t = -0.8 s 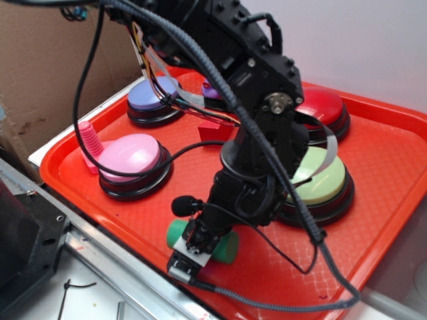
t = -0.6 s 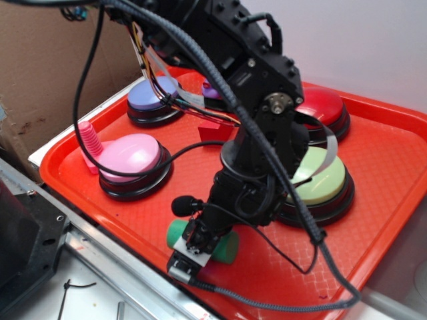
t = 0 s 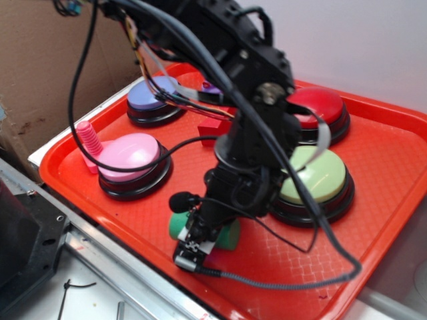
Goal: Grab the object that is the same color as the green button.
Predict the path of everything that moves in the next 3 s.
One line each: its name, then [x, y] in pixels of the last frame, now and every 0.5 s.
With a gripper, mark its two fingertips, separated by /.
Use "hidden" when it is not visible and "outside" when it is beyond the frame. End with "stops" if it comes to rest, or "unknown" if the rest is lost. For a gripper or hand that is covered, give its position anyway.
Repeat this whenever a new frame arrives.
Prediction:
green cylinder: [204, 231] [165, 187] [135, 126] [105, 65] [106, 56] [114, 60] [119, 62]
robot's right gripper: [214, 239]/[196, 270] [171, 189]/[169, 220] [128, 111]/[132, 133] [118, 66]/[117, 92] [109, 39]/[106, 64] [121, 56]/[116, 81] [133, 67]/[129, 92]

